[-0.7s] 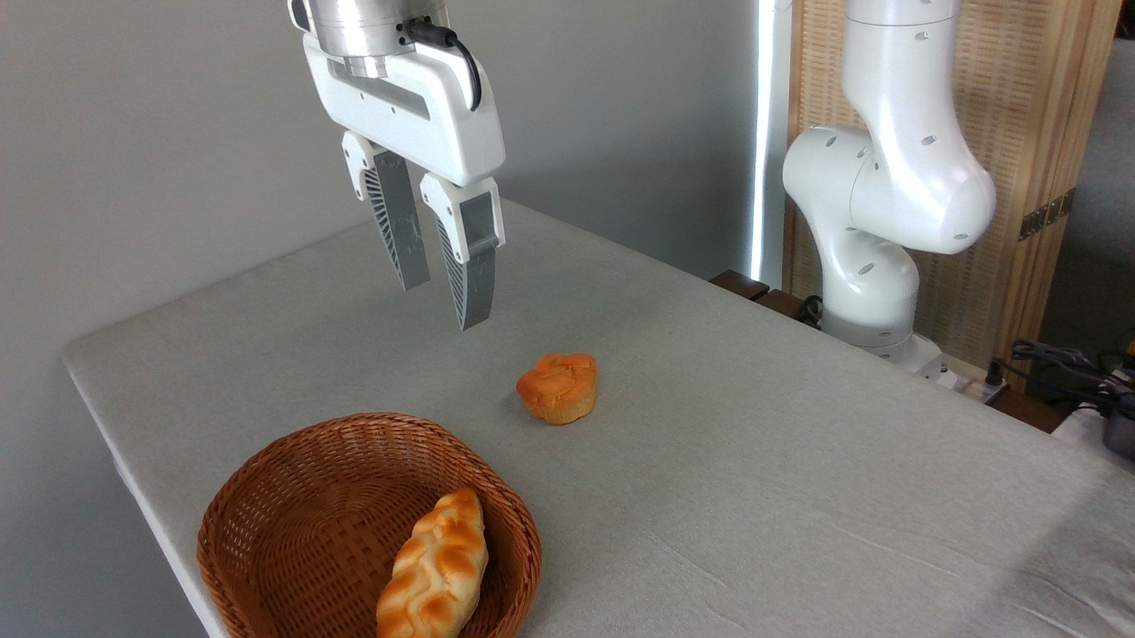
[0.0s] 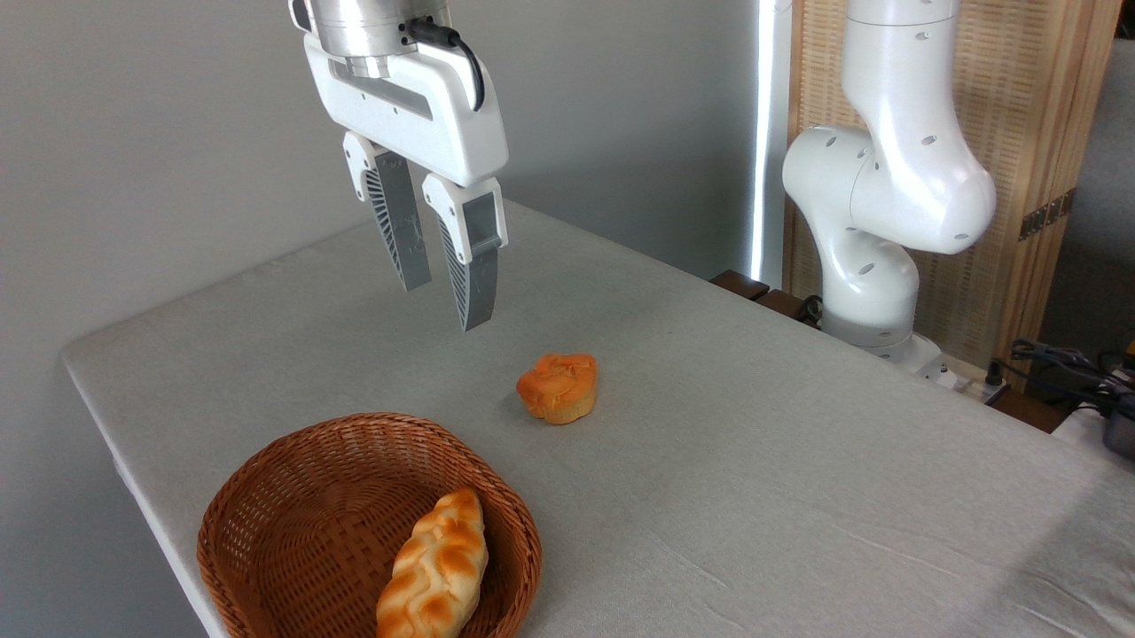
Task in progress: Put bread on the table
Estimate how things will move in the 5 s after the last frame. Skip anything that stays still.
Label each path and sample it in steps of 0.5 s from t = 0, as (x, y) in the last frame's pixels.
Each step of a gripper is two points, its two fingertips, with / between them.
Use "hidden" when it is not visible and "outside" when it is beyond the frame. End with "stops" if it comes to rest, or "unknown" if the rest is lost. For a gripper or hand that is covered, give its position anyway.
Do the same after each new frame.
braided bread loaf: (434, 572) (434, 572) (434, 572) (434, 572) (434, 573) (433, 573) (431, 574) (429, 576) (428, 577) (371, 555) (390, 441)
robot gripper: (419, 287)/(477, 328) (414, 338)/(480, 384) (412, 404)/(488, 450) (417, 507)/(507, 540) (391, 523)/(482, 552) (397, 531)/(482, 558) (403, 539)/(482, 564) (411, 542)/(477, 562) (423, 541)/(463, 552) (377, 507)/(403, 516) (404, 392)/(423, 401)

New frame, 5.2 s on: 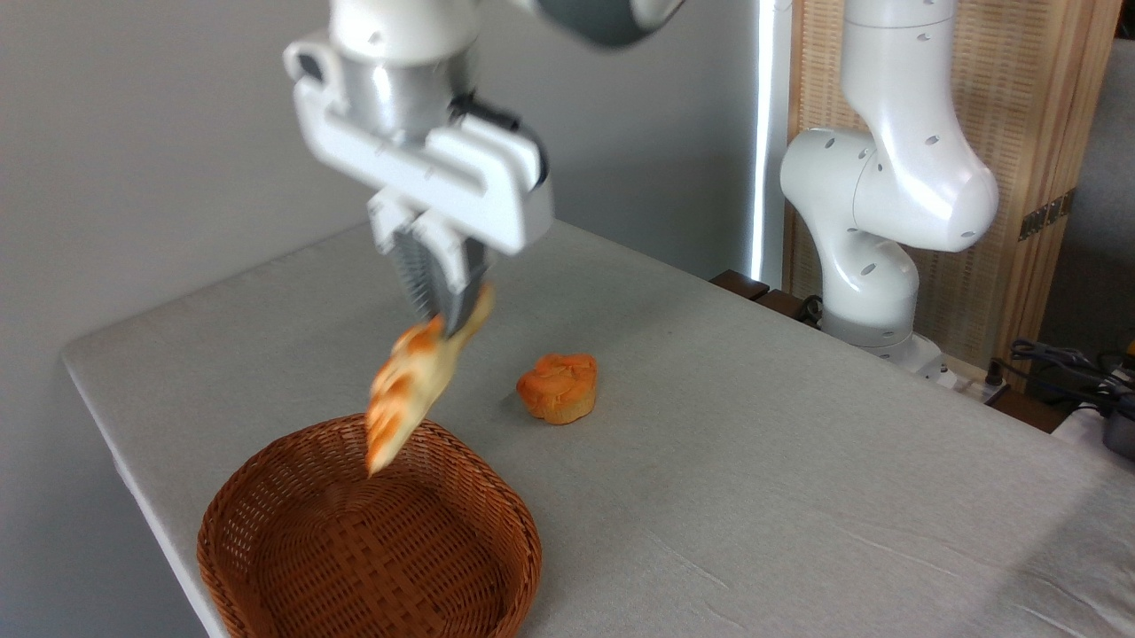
braided bread loaf: (422, 372) (592, 362) (601, 389) (615, 410) (631, 426) (648, 442) (654, 448) stops
robot gripper: (438, 326)/(456, 335) (608, 328)/(621, 335) (616, 358)/(630, 365) (610, 358)/(632, 371) (594, 336)/(629, 361) (579, 315)/(627, 351) (531, 297)/(587, 338) (461, 280)/(522, 322) (434, 278)/(499, 319) (437, 286)/(502, 325) (440, 294)/(505, 331)

